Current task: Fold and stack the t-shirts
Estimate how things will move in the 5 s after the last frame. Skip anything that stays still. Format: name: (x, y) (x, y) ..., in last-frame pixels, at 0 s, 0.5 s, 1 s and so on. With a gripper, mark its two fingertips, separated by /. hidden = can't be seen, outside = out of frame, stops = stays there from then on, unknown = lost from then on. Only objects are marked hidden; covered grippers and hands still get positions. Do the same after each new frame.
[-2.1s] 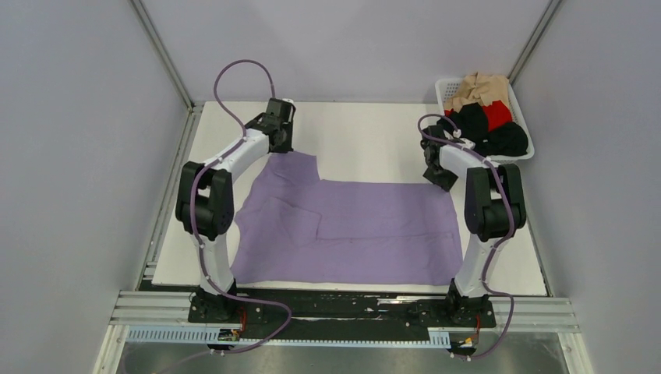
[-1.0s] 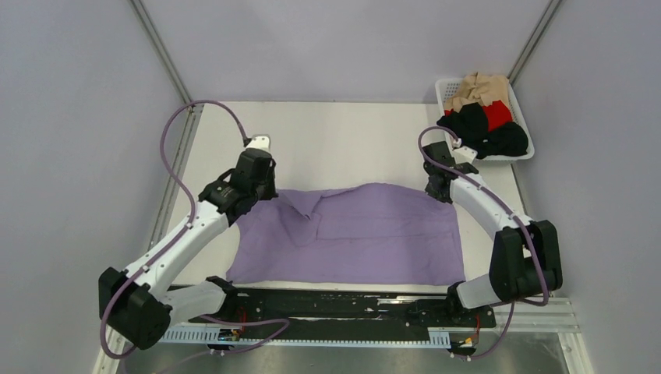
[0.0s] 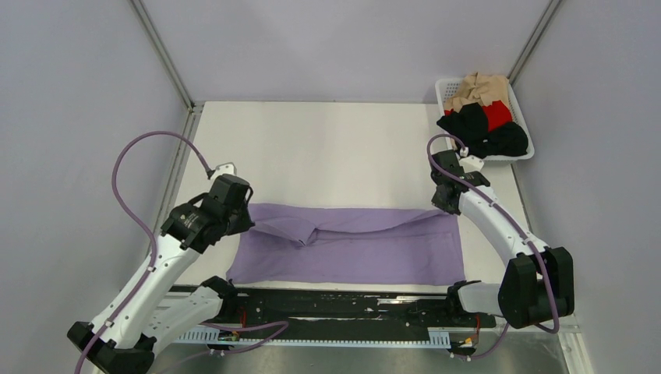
purple t-shirt: (347, 246) (347, 247) (347, 247) (347, 246) (354, 227) (354, 216) (344, 202) stops
robot's left gripper: (247, 220)/(247, 220) (240, 257)/(251, 254) (250, 246)/(280, 236) (283, 234)/(307, 222) (297, 185)/(315, 169) (328, 144)/(341, 125) (358, 132)/(369, 115) (351, 130)/(368, 116) (314, 170)/(339, 167) (293, 262)/(315, 261) (298, 280)/(310, 279)
robot's right gripper: (447, 207)/(448, 208) (446, 223)/(458, 230) (438, 213)/(466, 231) (392, 210)/(416, 225) (388, 218)/(410, 232) (358, 233)/(380, 243) (330, 247)/(353, 249) (351, 227)/(372, 229) (367, 226)/(393, 231) (370, 234)/(396, 238) (369, 246)/(395, 249)

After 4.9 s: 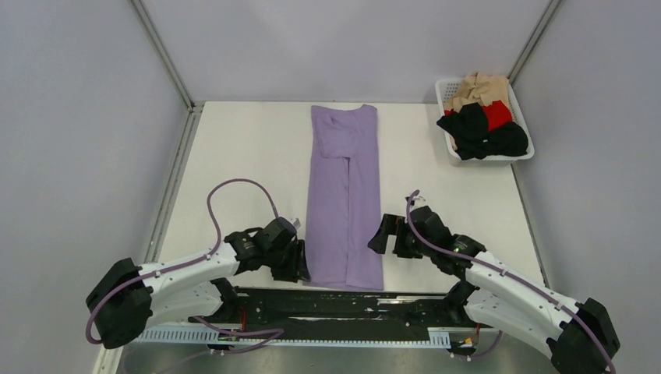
purple t-shirt: (344, 200) (344, 200) (344, 200) (344, 200) (344, 194) (345, 181) (344, 169) (344, 164) stops
robot's left gripper: (297, 280)/(310, 278) (307, 281)/(307, 281) (307, 281)/(307, 281) (306, 283)/(306, 283) (313, 275)/(313, 275) (321, 222)/(321, 222) (312, 181)/(312, 181) (311, 165)/(311, 165) (292, 139)/(315, 131) (292, 210)/(315, 203) (310, 212)/(317, 210)
robot's right gripper: (369, 245)/(395, 248) (367, 255)/(392, 257) (366, 273)/(385, 274) (370, 283)/(377, 284) (370, 276)/(371, 276) (371, 231)/(372, 231) (376, 189)/(377, 189) (375, 170)/(377, 170) (372, 144)/(393, 156) (369, 202)/(389, 210) (370, 212)/(376, 215)

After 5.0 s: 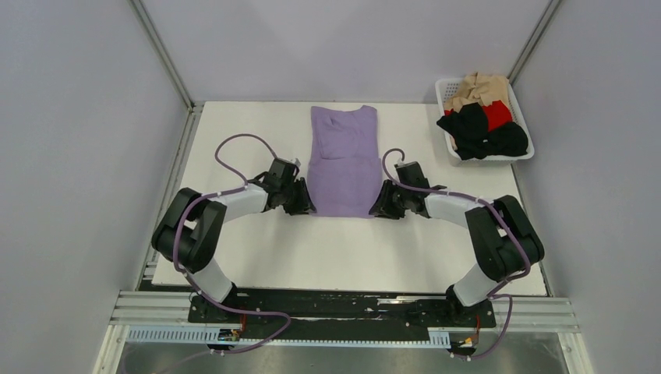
purple t-shirt: (344, 163) (343, 185) (338, 212) (339, 204) (339, 195) (338, 191) (338, 187) (339, 185) (339, 185) (340, 183) (333, 181)
robot's left gripper: (311, 212)/(316, 210) (308, 230)/(308, 230) (294, 254)/(294, 254) (297, 237)/(297, 237) (302, 188)/(302, 188) (304, 163)/(304, 163) (312, 155)/(312, 155) (295, 152)/(318, 145) (295, 175)/(318, 170) (306, 174)/(319, 171) (307, 170)/(307, 170)
robot's right gripper: (370, 212)/(376, 214) (371, 233)/(372, 233) (367, 264)/(368, 264) (367, 234)/(367, 234) (374, 193)/(374, 194) (374, 172)/(375, 172) (376, 164)/(379, 166) (373, 153)/(392, 165) (353, 153)/(372, 159) (354, 151)/(372, 160) (366, 149)/(388, 155)

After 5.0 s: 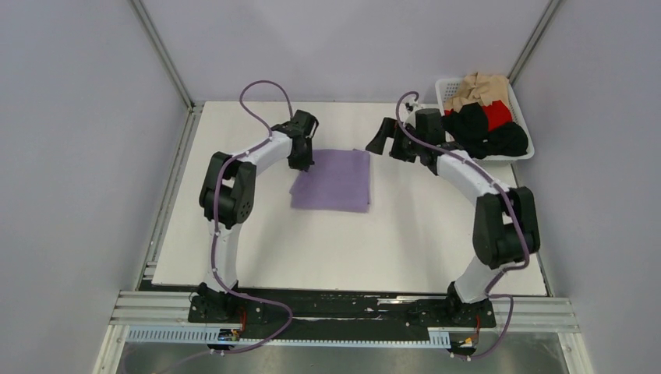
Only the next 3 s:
purple t-shirt: (333, 181) (277, 152) (250, 140) (236, 136) stops
robot's left gripper: (304, 169)/(304, 169) (249, 134)/(249, 134) (220, 126)/(220, 126) (204, 123)/(212, 123) (201, 116)/(226, 110) (254, 165)/(281, 159) (260, 191)/(288, 190)
robot's right gripper: (368, 148)/(390, 154) (397, 162)/(424, 170) (404, 160)/(432, 169) (406, 160)/(434, 169) (407, 165)/(435, 175) (414, 187)/(438, 200) (417, 190)/(441, 204)

